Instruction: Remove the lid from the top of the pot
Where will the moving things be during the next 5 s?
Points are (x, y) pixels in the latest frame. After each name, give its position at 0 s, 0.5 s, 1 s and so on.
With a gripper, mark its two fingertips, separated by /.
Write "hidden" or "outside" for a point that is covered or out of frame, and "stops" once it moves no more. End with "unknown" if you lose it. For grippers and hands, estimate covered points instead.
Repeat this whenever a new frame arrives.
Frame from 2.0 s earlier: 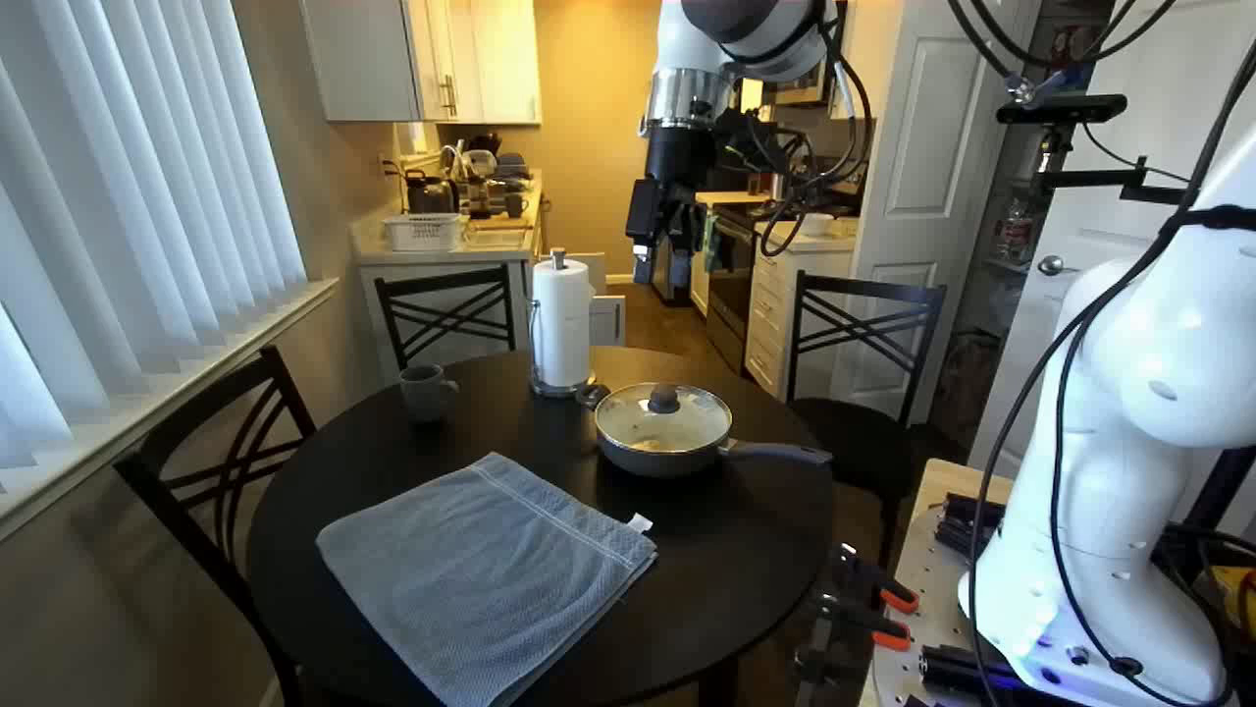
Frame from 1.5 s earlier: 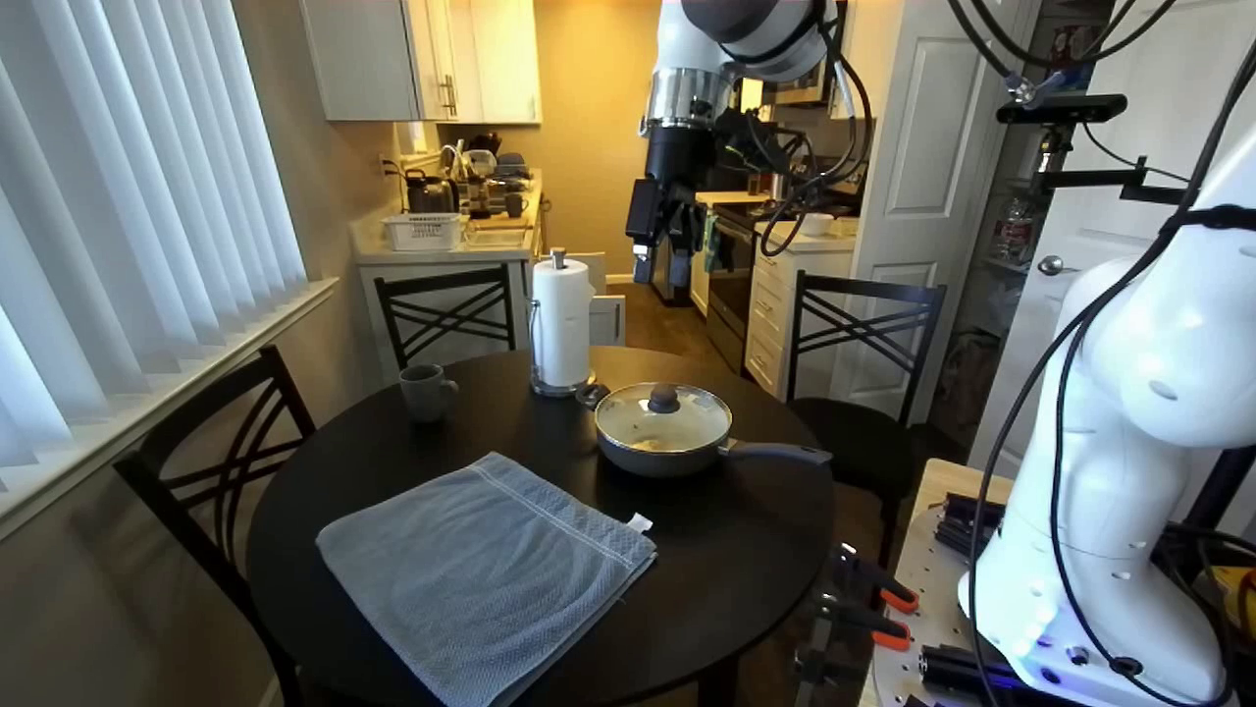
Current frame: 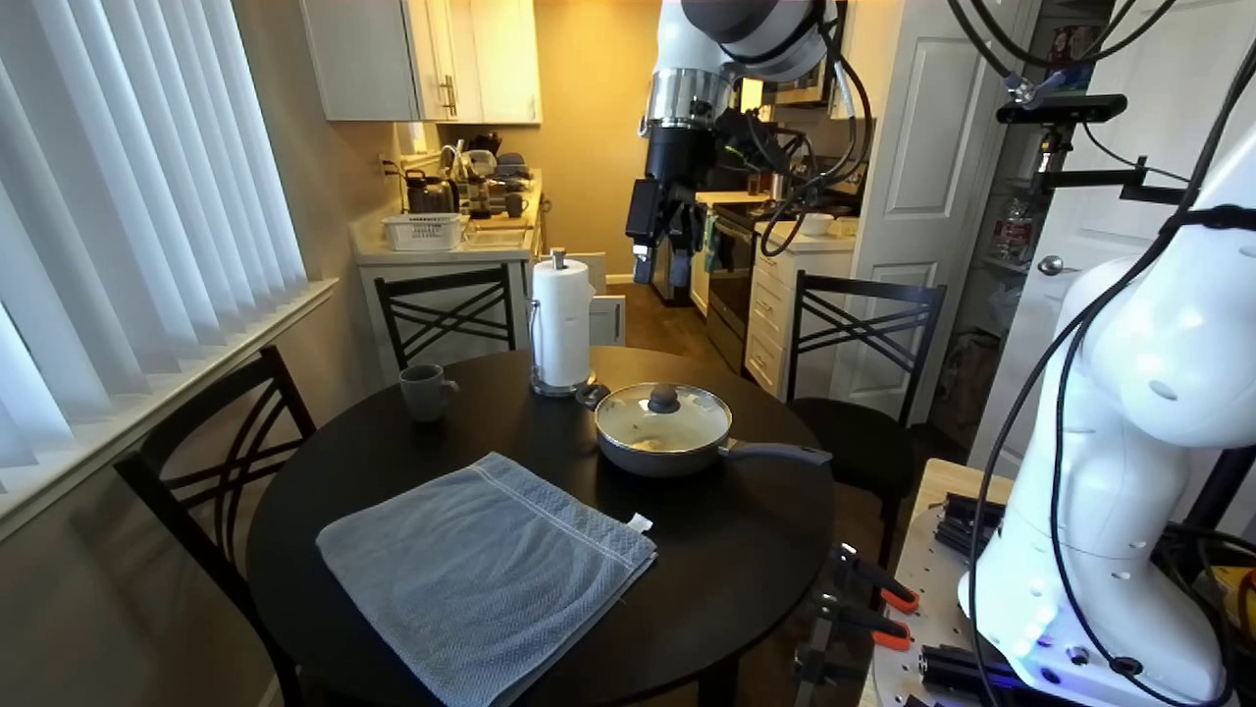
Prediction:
gripper: (678, 286)/(645, 284) (678, 286)/(645, 284) (678, 286)/(645, 284) (678, 286)/(645, 284) (649, 268)/(608, 269) (654, 322)/(608, 332) (692, 370)/(643, 374) (695, 371)/(646, 375) (697, 373)/(651, 377) (694, 391)/(649, 396) (697, 400)/(652, 400)

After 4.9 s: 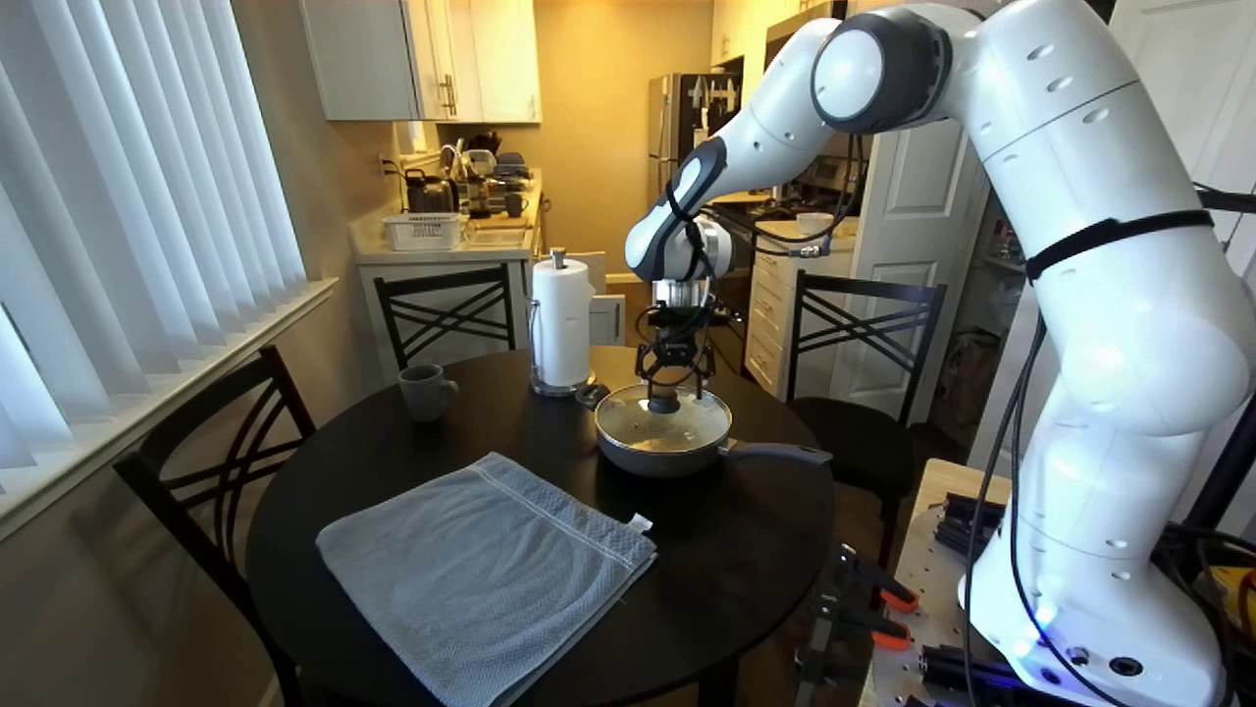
glass pot lid with knob: (663, 416) (663, 416) (663, 416) (663, 416) (664, 416) (665, 413) (663, 405) (622, 388) (555, 399) (507, 458) (483, 500)
gripper: (697, 399)/(652, 399) (687, 397)/(643, 396) (678, 392)/(634, 391) (689, 394)/(645, 394) (687, 405)/(649, 406) (679, 404)/(652, 404) (678, 393)/(651, 393) (640, 370)/(611, 375) (573, 377)/(542, 387) (525, 435)/(493, 448) (505, 469)/(472, 482)

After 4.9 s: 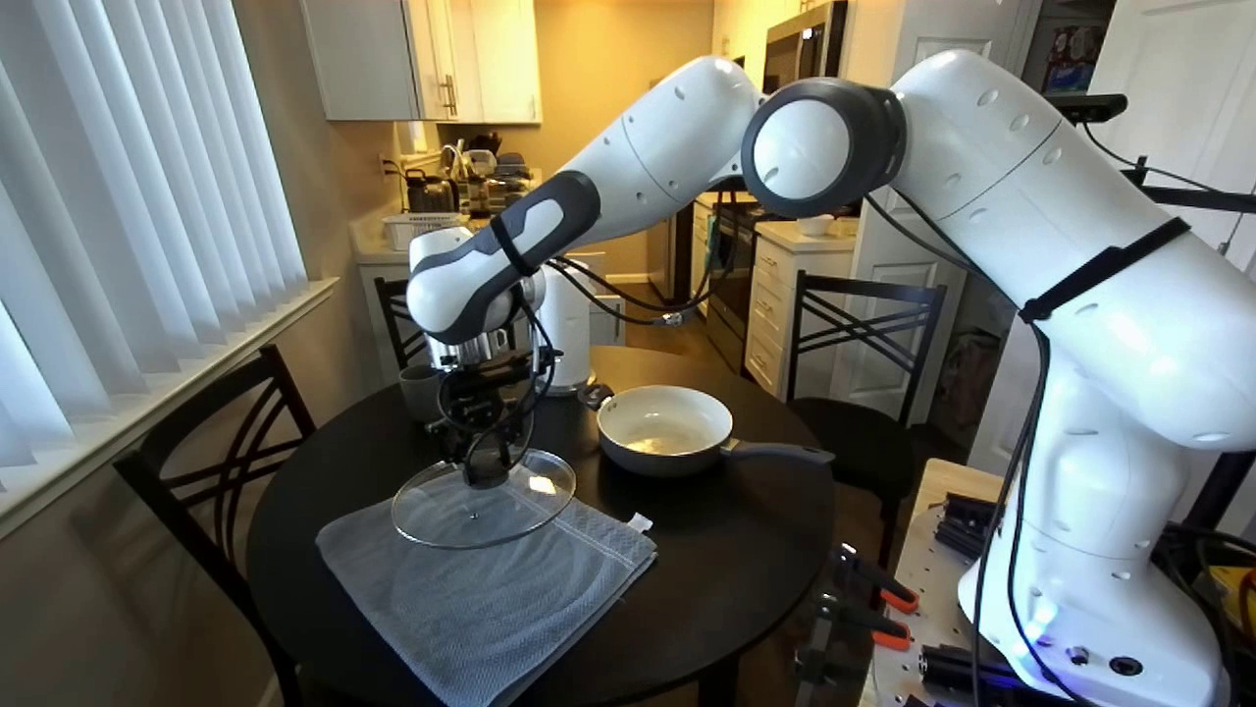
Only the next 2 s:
glass pot lid with knob: (483, 495) (486, 532) stops
gripper: (506, 468)/(473, 481) (506, 489)/(472, 505) (515, 447)/(461, 466) (597, 399)/(547, 404) (639, 395)/(592, 399)

